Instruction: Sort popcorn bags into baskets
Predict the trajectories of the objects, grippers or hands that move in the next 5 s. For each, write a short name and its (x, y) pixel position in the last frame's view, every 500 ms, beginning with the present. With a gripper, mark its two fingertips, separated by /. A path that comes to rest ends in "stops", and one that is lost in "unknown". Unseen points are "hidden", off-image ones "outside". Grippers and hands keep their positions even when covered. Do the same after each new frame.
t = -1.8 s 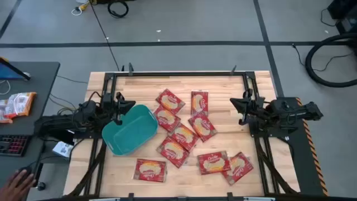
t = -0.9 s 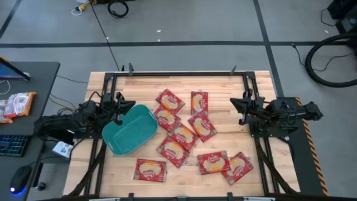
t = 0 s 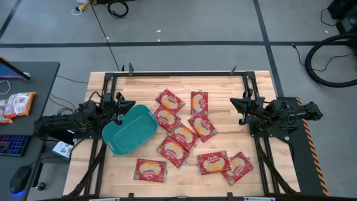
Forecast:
robot's left gripper: (135, 102)/(135, 102) (130, 97)/(130, 98) (126, 96)/(125, 97) (147, 99)/(147, 99) (163, 108)/(164, 111) (171, 128)/(172, 133) (175, 150)/(175, 156) (177, 163)/(177, 168) (171, 159)/(169, 166) (171, 155)/(170, 161) (171, 156)/(169, 160)
robot's right gripper: (230, 99)/(230, 99) (239, 93)/(239, 92) (243, 89)/(243, 89) (232, 90)/(232, 89) (218, 101)/(218, 100) (210, 110)/(211, 109) (208, 116)/(208, 115) (207, 125)/(207, 124) (206, 128)/(205, 126) stops

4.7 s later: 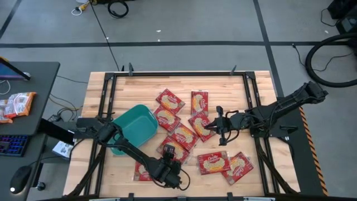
red popcorn bag: (173, 152) (168, 151) (163, 149) (152, 147) hidden (128, 137) (130, 136) stops
red popcorn bag: (150, 170) (150, 171) (150, 172) (150, 172) (150, 172) (150, 172) (150, 172) (150, 172) (150, 172) (152, 166) (162, 154)
robot's left gripper: (171, 155)/(169, 161) (170, 158)/(169, 159) (170, 161)/(170, 161) (156, 154)/(156, 154) (133, 148)/(133, 148) (130, 135)/(131, 137) (153, 152)/(155, 157) (156, 175)/(157, 181) (145, 175)/(146, 181) (153, 163)/(154, 167) (160, 154)/(160, 159)

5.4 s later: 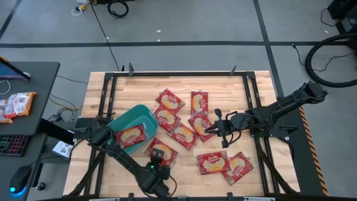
red popcorn bag: (161, 153) (161, 153) (161, 152) (161, 151) (152, 149) (138, 147) (130, 141) (128, 136) stops
robot's left gripper: (159, 156)/(157, 162) (158, 155)/(156, 163) (160, 156)/(160, 160) (161, 161)/(161, 161) (150, 156)/(150, 156) (143, 152)/(143, 152) (132, 145)/(132, 145) (131, 136)/(132, 137) (139, 124)/(141, 127) (172, 122)/(173, 126) (185, 134)/(184, 138)
robot's right gripper: (204, 132)/(204, 131) (204, 132)/(204, 131) (204, 133)/(204, 132) (204, 134)/(204, 133) (204, 134)/(204, 133) (204, 134)/(204, 132) (204, 134)/(204, 133) (204, 134)/(204, 133) (204, 134)/(204, 133) (204, 125)/(204, 124) (206, 121)/(206, 120)

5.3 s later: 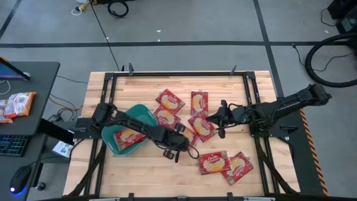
red popcorn bag: (184, 136) (184, 136) (182, 135) (171, 133) (155, 130) (139, 127) (132, 131) (129, 132) stops
robot's left gripper: (181, 139)/(180, 143) (181, 137)/(178, 144) (178, 138)/(178, 139) (178, 131)/(177, 132) (151, 124)/(151, 125) (136, 133)/(137, 133) (133, 135)/(133, 135) (136, 127)/(139, 133) (156, 110)/(157, 116) (176, 114)/(175, 119) (175, 121)/(174, 127)

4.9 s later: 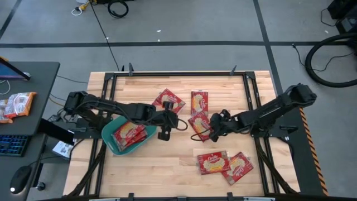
red popcorn bag: (202, 127) (194, 137) (194, 142) (194, 147) (194, 148) (186, 149) (177, 152) (169, 154) (167, 155) (167, 155) (165, 152)
robot's left gripper: (177, 119)/(176, 125) (168, 126)/(167, 132) (174, 143)/(172, 148) (186, 148)/(183, 152) (189, 150)/(186, 154) (187, 150)/(186, 152) (181, 148)/(181, 148) (170, 146)/(170, 146) (170, 151)/(170, 157) (165, 159)/(165, 167) (163, 157)/(163, 161)
robot's right gripper: (208, 125)/(209, 124) (198, 138)/(198, 137) (199, 136)/(199, 135) (204, 129)/(204, 128) stops

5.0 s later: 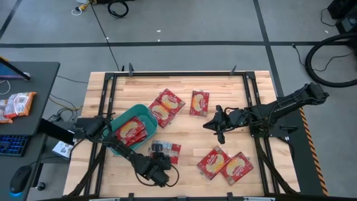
red popcorn bag: (165, 152) (165, 155) (152, 144) (139, 136) (131, 135) (129, 136) (130, 136) (131, 136) (131, 135) (134, 135) (137, 135)
robot's left gripper: (163, 157)/(163, 161) (163, 161)/(163, 161) (149, 149)/(149, 149) (134, 139)/(134, 139) (131, 137)/(131, 137) (129, 132)/(129, 132) (125, 127)/(126, 128) (130, 134)/(133, 138) (128, 134)/(130, 137) (132, 135)/(132, 135) (135, 136)/(135, 136)
robot's right gripper: (203, 127)/(203, 126) (203, 127)/(203, 126) (203, 127)/(203, 126) (203, 128)/(203, 127) (203, 128)/(203, 127) (203, 128)/(203, 127) (203, 128)/(203, 127) (203, 128)/(203, 127) (201, 128)/(201, 127) (185, 134)/(185, 133) (164, 135)/(163, 129)

